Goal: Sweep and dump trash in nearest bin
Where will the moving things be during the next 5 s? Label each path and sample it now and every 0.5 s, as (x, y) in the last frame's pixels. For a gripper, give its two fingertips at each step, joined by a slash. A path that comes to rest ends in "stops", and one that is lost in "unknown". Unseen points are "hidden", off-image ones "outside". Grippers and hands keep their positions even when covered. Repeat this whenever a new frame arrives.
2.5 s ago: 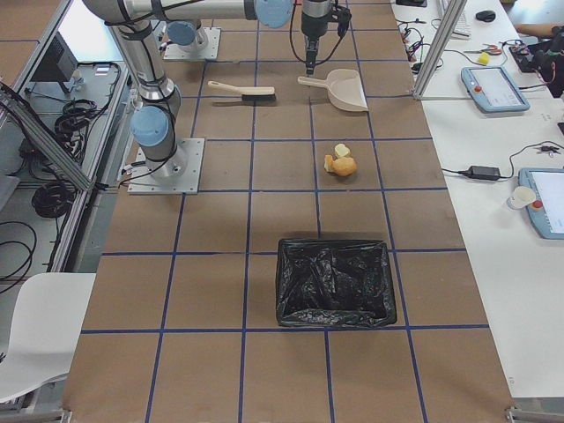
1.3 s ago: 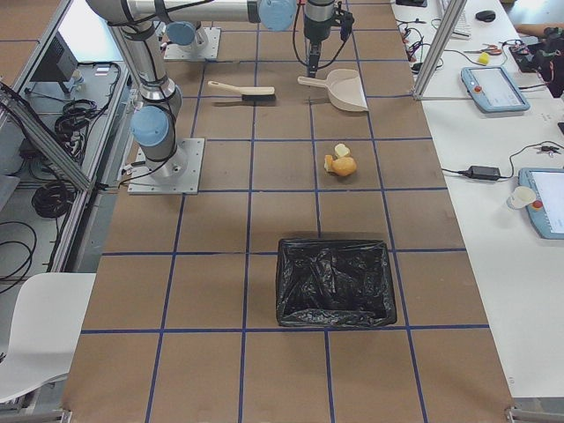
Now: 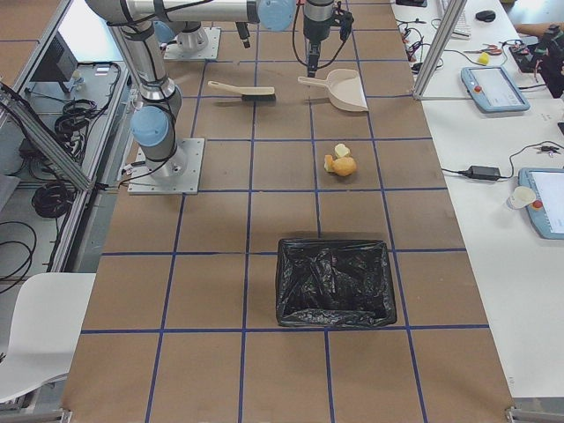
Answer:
beige hand brush with black bristles: (245, 92) (245, 92) (245, 92) (245, 92) (245, 92) (245, 92) (245, 92) (245, 93) (249, 82) (254, 67) (259, 53)
robot's left gripper: (248, 38)/(249, 48) (239, 62)/(240, 73) (231, 74)/(231, 87) (227, 76)/(224, 90) (228, 77)/(224, 90) (227, 78)/(224, 91) (226, 80)/(222, 94) (226, 86)/(225, 91) (227, 84)/(226, 88) (227, 67)/(226, 71) (237, 45)/(236, 49)
robot's right gripper: (313, 57)/(311, 76) (313, 57)/(310, 76) (313, 57)/(310, 76) (325, 65)/(323, 84) (345, 78)/(345, 97) (348, 82)/(349, 100) (348, 81)/(349, 99) (346, 82)/(348, 99) (342, 79)/(344, 96) (334, 71)/(337, 87) (327, 67)/(328, 84)

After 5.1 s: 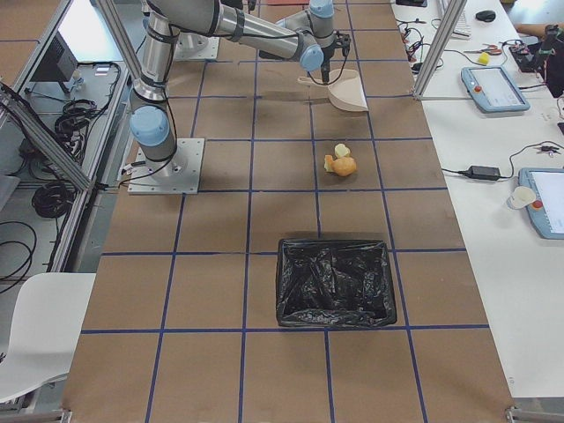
beige hand brush with black bristles: (260, 48) (281, 23) (294, 14) (302, 16) (309, 18) (311, 21) (313, 23) hidden hidden hidden hidden
beige dustpan: (341, 89) (341, 89) (341, 89) (341, 89) (343, 89) (350, 89) (356, 88) (357, 111) (354, 143) (349, 175) (342, 188)
robot's left gripper: (244, 39)/(243, 43) (271, 16)/(270, 19) (283, 4)/(283, 6) (288, 6)/(288, 9) (289, 12)/(289, 14) (292, 16)/(292, 19) (293, 18)/(293, 20) (304, 30)/(304, 33) (319, 56)/(319, 59) (315, 85)/(314, 88) (305, 105)/(304, 109)
robot's right gripper: (326, 68)/(326, 84) (320, 72)/(320, 87) (315, 77)/(316, 90) (310, 77)/(311, 90) (308, 80)/(309, 90) (311, 81)/(311, 86) (322, 81)/(323, 87) (323, 106)/(326, 112) (318, 142)/(323, 149) (320, 186)/(328, 191) (341, 213)/(351, 215)

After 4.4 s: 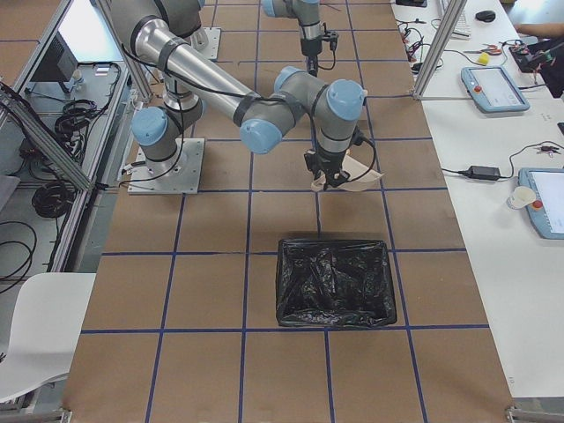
beige dustpan: (350, 174) (343, 187) (340, 195) (343, 191) (345, 186) (345, 183) (345, 182) stops
robot's left gripper: (316, 83)/(315, 86) (305, 103)/(305, 107) (304, 122)/(303, 126) (301, 129)/(301, 133) (302, 133)/(301, 137) (306, 143)/(305, 148) (310, 143)/(309, 147) (303, 130)/(301, 134) (308, 116)/(307, 120) (304, 122)/(303, 126) (294, 134)/(293, 139)
robot's right gripper: (318, 182)/(326, 188) (339, 211)/(350, 213) (345, 222)/(355, 222) (349, 214)/(359, 213) (350, 210)/(359, 209) (350, 208)/(359, 208) stops

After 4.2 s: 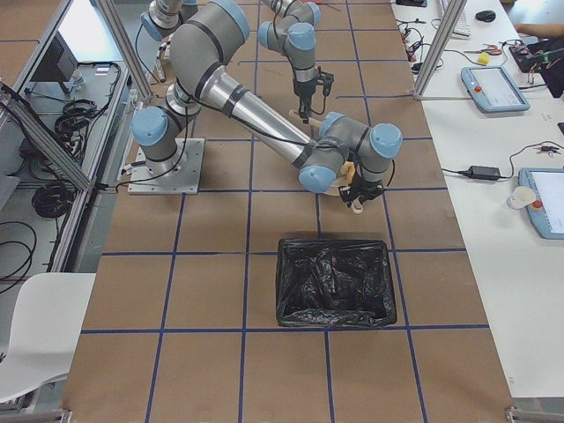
beige hand brush with black bristles: (319, 125) hidden hidden hidden (320, 123) (313, 92) (305, 56) (287, 61) (271, 71) (263, 80) (259, 84)
beige dustpan: (345, 180) (345, 179) (345, 178) (345, 177) (346, 173) (349, 170) (352, 168) (351, 209) (350, 252) (353, 279) (353, 291)
orange oval bread roll: (349, 173) (349, 174) (348, 174) (348, 175) (349, 173) (352, 175) (355, 178) (350, 222) (345, 261) hidden hidden
pale yellow bread chunk: hidden hidden hidden hidden hidden hidden (367, 160) (365, 204) (364, 248) (366, 267) hidden
small orange-crusted bread piece: hidden hidden hidden hidden hidden hidden (328, 159) (324, 200) (320, 241) (319, 263) (317, 273)
robot's left gripper: (308, 117)/(307, 121) (300, 125)/(299, 130) (295, 139)/(294, 143) (296, 144)/(295, 148) (303, 121)/(301, 126) (316, 69)/(316, 73) (288, 43)/(287, 46) (262, 47)/(262, 50) (252, 63)/(252, 67) (243, 73)/(243, 76) (237, 78)/(237, 81)
robot's right gripper: (349, 205)/(358, 204) (349, 205)/(358, 204) (349, 204)/(357, 204) (349, 202)/(358, 201) (349, 198)/(358, 197) (344, 201)/(354, 201) (332, 211)/(342, 214) (319, 260)/(330, 265) (311, 305)/(322, 311) (325, 321)/(337, 326) (329, 334)/(342, 338)

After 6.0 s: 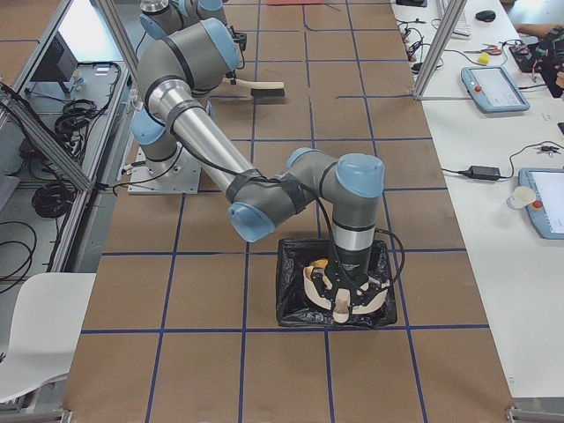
beige dustpan: (346, 292) (347, 289) (348, 285) (349, 282) (349, 263) (349, 237) (350, 200) (350, 162) (352, 132) (354, 110) (351, 100)
small orange-crusted bread piece: (311, 272) hidden hidden hidden hidden (303, 286) stops
robot's left gripper: (235, 80)/(235, 84) (235, 81)/(234, 84) (236, 79)/(236, 83) (235, 80)/(235, 83) (233, 80)/(232, 83) (228, 80)/(227, 84) (226, 80)/(225, 83) (226, 80)/(226, 84) (227, 80)/(226, 84) (228, 73)/(225, 85) (239, 54)/(233, 68)
robot's right gripper: (334, 314)/(349, 317) (333, 303)/(348, 305) (333, 296)/(348, 298) (333, 294)/(348, 295) (336, 284)/(350, 285) (331, 245)/(345, 248) (323, 207)/(334, 212) (313, 162)/(322, 168) (313, 126)/(318, 134) (317, 99)/(319, 106) (319, 83)/(320, 90)

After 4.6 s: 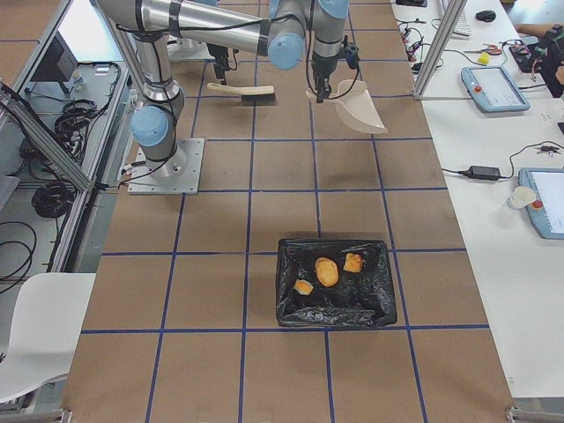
beige dustpan: (354, 107) (351, 99) (347, 91) (344, 85) (343, 88) (341, 91) stops
robot's left gripper: (228, 71)/(225, 84) (243, 47)/(236, 61) (269, 12)/(263, 25) outside outside outside outside stops
robot's right gripper: (317, 96)/(319, 102) (319, 81)/(320, 88) (316, 75)/(317, 80) (312, 72)/(312, 77) (310, 78)/(310, 83) (310, 80)/(310, 85) (310, 74)/(311, 87) (319, 69)/(319, 84) (309, 57)/(310, 74) (298, 48)/(299, 66) (299, 49)/(299, 66)

